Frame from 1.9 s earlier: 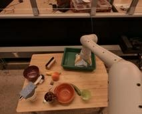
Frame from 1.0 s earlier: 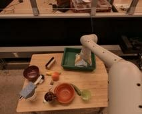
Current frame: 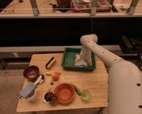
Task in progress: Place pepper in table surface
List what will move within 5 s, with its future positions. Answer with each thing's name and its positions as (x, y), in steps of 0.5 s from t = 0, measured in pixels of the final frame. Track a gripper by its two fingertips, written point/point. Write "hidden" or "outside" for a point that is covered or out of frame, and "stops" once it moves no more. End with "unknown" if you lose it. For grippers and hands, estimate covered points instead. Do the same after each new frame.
green pepper: (76, 89) (76, 89) (76, 89) (76, 89) (76, 89) (76, 89) (76, 89) (76, 89) (76, 90) (78, 88) (79, 87)
robot's right gripper: (89, 65)/(76, 63) (88, 66)/(75, 66) (87, 75)/(73, 79) (87, 77)/(73, 82) (90, 79)/(76, 83) (90, 82)/(76, 86) (90, 83)/(76, 88) (88, 84)/(75, 89) (86, 85)/(76, 89) (83, 86)/(79, 88) (83, 86)/(79, 88)

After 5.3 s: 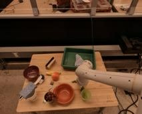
green pepper: (80, 86) (80, 80) (81, 71) (83, 65) (84, 68) (83, 75) (82, 77) (82, 78) (82, 79) (82, 80) (81, 80)
robot's right gripper: (83, 86)/(79, 88) (83, 82)/(79, 83) (83, 71)/(79, 72) (87, 64)/(83, 66) (87, 68)/(82, 69) (85, 76)/(81, 77) (85, 78)/(81, 79) (85, 78)/(81, 79) (85, 79)/(81, 80) (85, 80)/(79, 82) (88, 79)/(75, 82)

